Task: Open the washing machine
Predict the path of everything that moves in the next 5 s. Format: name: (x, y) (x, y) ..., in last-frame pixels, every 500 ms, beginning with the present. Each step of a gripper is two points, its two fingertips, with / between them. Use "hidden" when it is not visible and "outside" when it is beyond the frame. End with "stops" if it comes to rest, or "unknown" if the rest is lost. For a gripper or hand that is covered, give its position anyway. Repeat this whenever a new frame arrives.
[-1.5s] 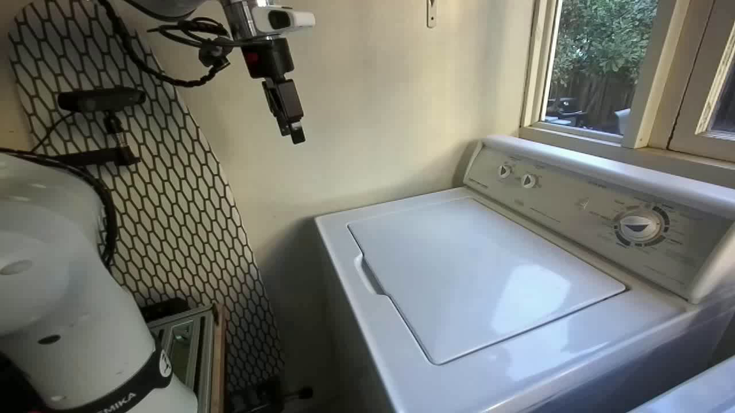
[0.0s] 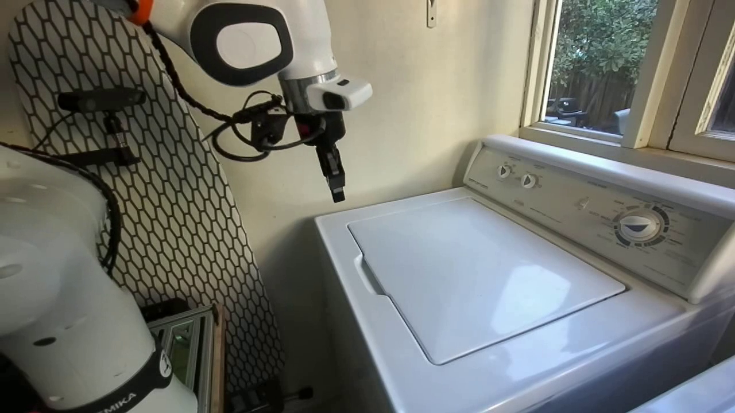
gripper: (340, 202)/(340, 201) (339, 220)/(338, 220) (344, 249)/(344, 248) (353, 268)/(353, 268) (353, 268)/(353, 268) (367, 271)/(367, 271) (376, 269)/(376, 269) stops

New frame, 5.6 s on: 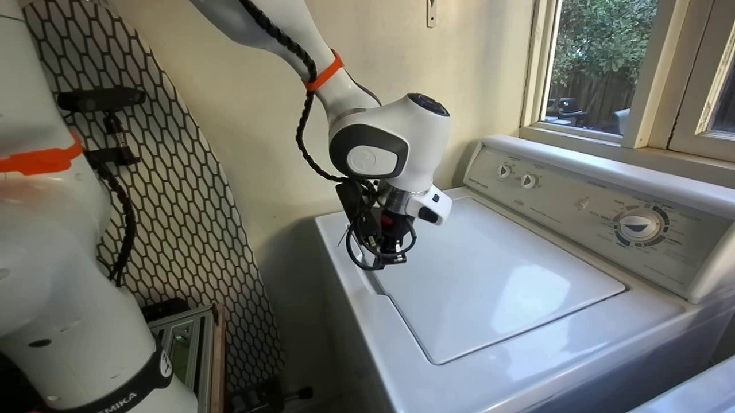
gripper: (378, 269)/(378, 268) (378, 269)/(378, 269) (363, 274)/(362, 274) (364, 280)/(364, 280) (369, 282)/(368, 282) (372, 285)/(372, 284) (372, 284)/(372, 284) (373, 284)/(373, 284) (407, 255)/(407, 255) (383, 249)/(383, 249) (366, 263)/(366, 262)

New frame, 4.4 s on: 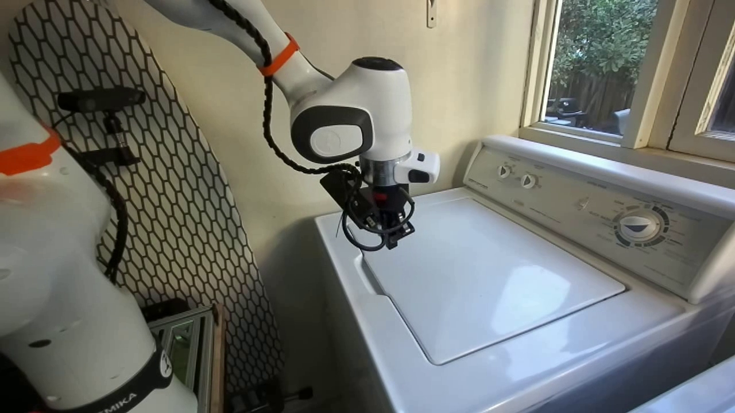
gripper: (391, 247)/(391, 247) (366, 258)/(366, 258) (370, 280)/(370, 280) (372, 285)/(371, 285) (372, 284)/(372, 284) (373, 283)/(373, 283) (373, 283)/(373, 282) (374, 282)/(373, 282) (374, 281)/(373, 281) (374, 274)/(374, 274) (374, 266)/(374, 266)

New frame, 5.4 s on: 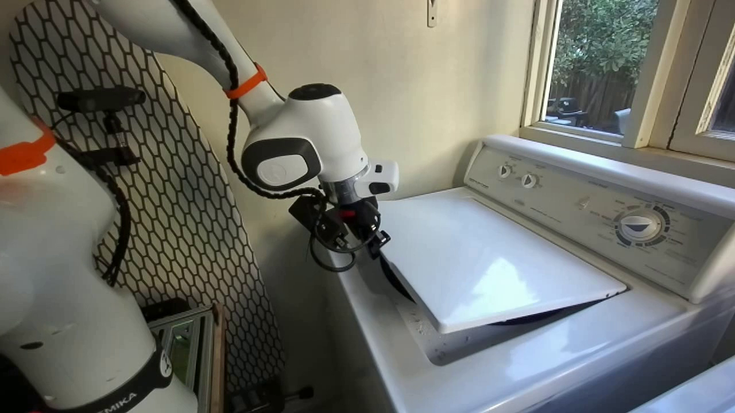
white washing machine lid: (475, 254) (480, 242) (485, 231) (490, 220) (501, 209) (511, 198) (523, 187) (532, 179) (537, 176) (548, 171) (553, 168)
gripper: (375, 256)/(375, 256) (383, 223)/(383, 222) (402, 181)/(402, 181) (399, 184)/(399, 184) (405, 176)/(404, 176) (437, 133)/(437, 133) (473, 106)/(473, 105) (487, 96)/(487, 96) (498, 88)/(498, 88) (524, 74)/(524, 74) (551, 83)/(551, 83)

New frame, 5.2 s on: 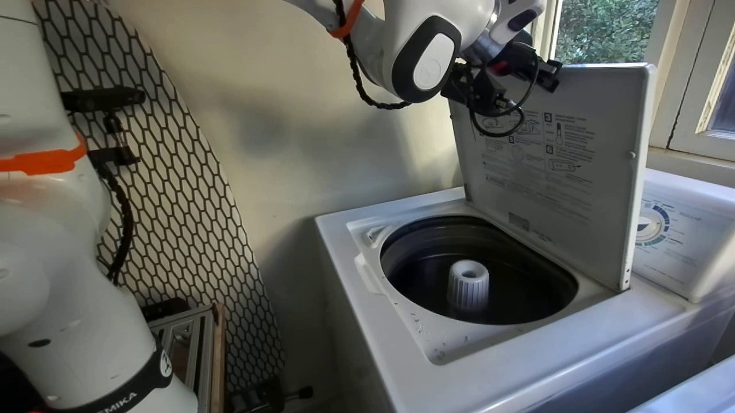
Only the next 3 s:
white washing machine lid: (554, 168) (558, 166) (572, 163) (587, 162) (593, 162) stops
gripper: (554, 88)/(553, 88) (572, 86)/(571, 86) (605, 80)/(605, 80) (624, 87)/(623, 87) (619, 90)/(618, 89) (551, 86)/(530, 81) (485, 105)/(461, 95)

